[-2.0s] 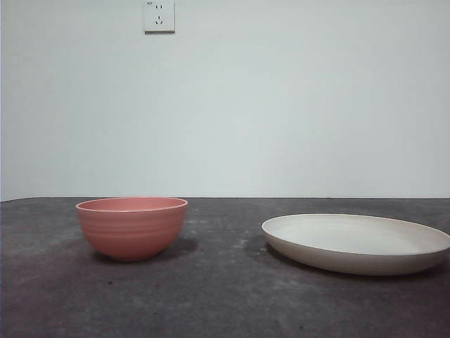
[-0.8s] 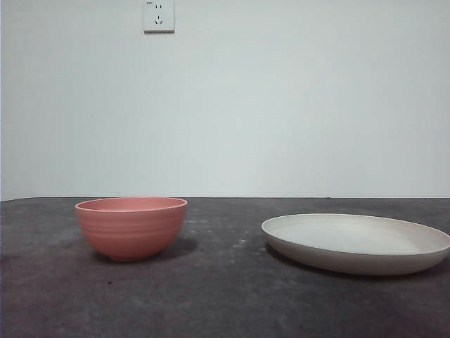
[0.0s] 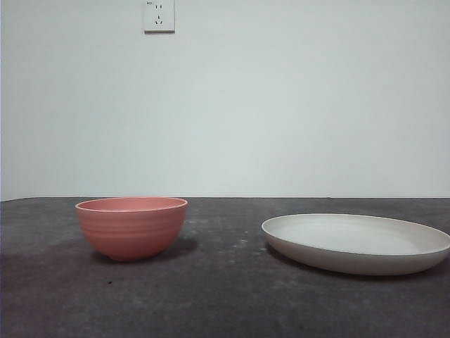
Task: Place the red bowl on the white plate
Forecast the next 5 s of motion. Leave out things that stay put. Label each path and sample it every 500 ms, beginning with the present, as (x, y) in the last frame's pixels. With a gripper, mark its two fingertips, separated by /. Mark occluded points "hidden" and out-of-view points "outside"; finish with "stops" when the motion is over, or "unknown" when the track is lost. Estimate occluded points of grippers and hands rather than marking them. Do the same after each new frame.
red bowl: (131, 228) (131, 228) (131, 228) (131, 228) (131, 228) (131, 228) (130, 228) (139, 209) (186, 158) (259, 132) (316, 178)
left gripper: outside outside (0, 61)/(13, 29) (18, 117)/(65, 87) (49, 175)/(105, 159) (63, 214)/(116, 206) (79, 220)/(103, 217) (98, 198)/(105, 196) (142, 149)/(149, 147) (215, 130)/(221, 127) (269, 176)/(276, 174)

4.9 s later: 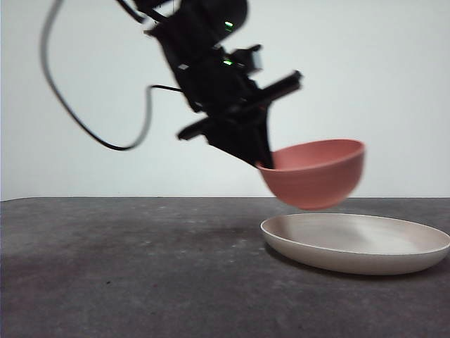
red bowl: (312, 173) (340, 216) (341, 225) stops
left gripper: (266, 172)/(273, 169) (290, 209)/(298, 206) (287, 210)/(303, 203) (271, 156)/(295, 146) (236, 91)/(263, 78) (169, 59)/(196, 43) (116, 105)/(145, 88) (115, 116)/(143, 94) stops
right gripper: outside outside outside outside outside outside outside outside outside (405, 197)/(449, 212) (415, 234)/(439, 241)

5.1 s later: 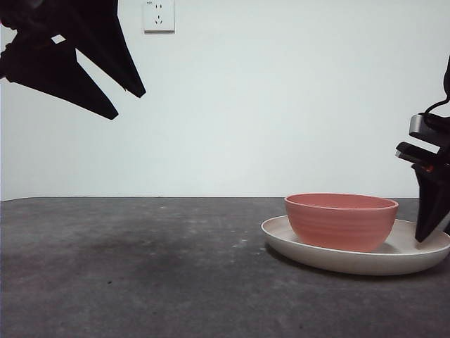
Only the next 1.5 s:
red bowl: (341, 225) (331, 215) (272, 185) (221, 187)
white plate: (356, 244) (349, 234) (287, 205) (233, 206)
right gripper: (418, 241)/(436, 246) (415, 218)/(424, 222) (359, 199)/(366, 202) (309, 201)/(316, 204)

